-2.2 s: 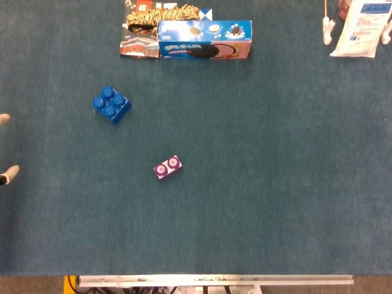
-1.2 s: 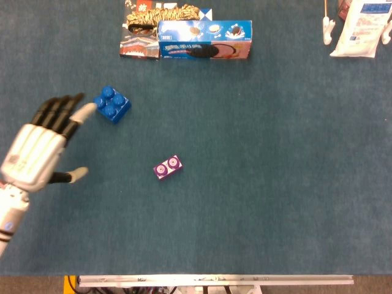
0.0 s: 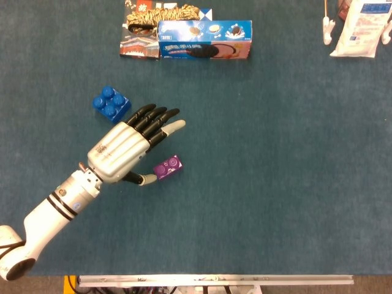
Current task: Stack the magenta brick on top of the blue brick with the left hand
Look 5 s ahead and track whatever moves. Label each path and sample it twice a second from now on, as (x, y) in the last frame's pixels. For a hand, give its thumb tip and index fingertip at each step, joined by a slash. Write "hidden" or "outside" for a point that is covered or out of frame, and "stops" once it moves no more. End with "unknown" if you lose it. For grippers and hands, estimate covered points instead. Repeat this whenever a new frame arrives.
magenta brick: (168, 167) (168, 167) (168, 167) (168, 167) (168, 167) (168, 167) (167, 167) (165, 166) (163, 163) stops
left robot hand: (156, 177)/(184, 123) (160, 178)/(189, 125) (165, 178)/(194, 128) (169, 179)/(199, 129) (169, 179)/(198, 129) (170, 180)/(198, 131) (168, 181)/(195, 131) (159, 176)/(184, 126) (150, 169)/(175, 119) (144, 166)/(170, 115) (138, 170)/(166, 131)

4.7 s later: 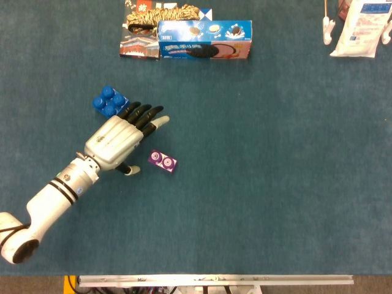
magenta brick: (162, 161) (162, 161) (162, 161) (162, 161) (162, 161) (162, 162) (161, 162) (159, 162) (156, 160) (142, 148) (118, 130)
left robot hand: (139, 168)/(168, 118) (138, 170)/(164, 139) (148, 167)/(164, 147) (149, 166)/(162, 149) (150, 166)/(160, 152) (152, 167)/(160, 154) (154, 167)/(161, 155) (153, 166)/(158, 154) (149, 164)/(154, 152) (136, 154)/(141, 140) (111, 137)/(115, 123)

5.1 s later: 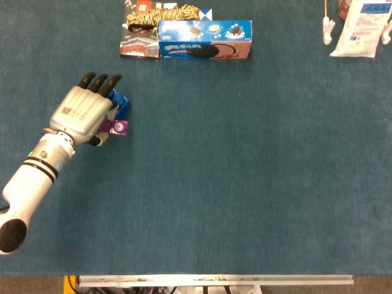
magenta brick: (113, 127) (98, 111) (100, 99) (100, 86) (93, 91) (102, 93) (101, 95) (102, 96) (105, 96) (107, 99) (110, 100)
blue brick: (112, 104) (112, 104) (112, 104) (112, 104) (112, 104) (112, 104) (112, 104) (112, 104) (115, 106) (117, 108) (120, 110)
left robot hand: (107, 134)/(110, 120) (94, 119)/(93, 105) (99, 105)/(96, 91) (99, 94)/(93, 80) (93, 98)/(85, 86) (104, 99)/(96, 88) (101, 101)/(94, 90) (103, 103)/(95, 92) (106, 103)/(98, 93) (107, 106)/(99, 96) (110, 107)/(102, 96)

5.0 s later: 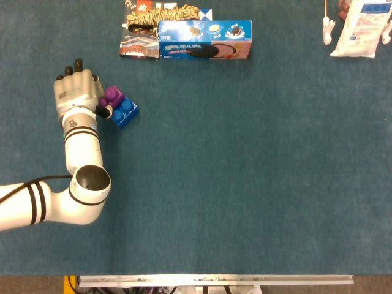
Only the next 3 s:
magenta brick: (110, 100) (112, 101) (114, 103) (116, 106) (119, 112) (119, 116) (119, 116)
blue brick: (120, 110) (121, 111) (122, 113) (123, 117) (124, 126) stops
left robot hand: (110, 107)/(102, 96) (112, 109)/(104, 98) (114, 110)/(107, 99) (117, 112)/(110, 102) (121, 115)/(116, 105) (117, 119)/(108, 77) (82, 108)/(79, 73)

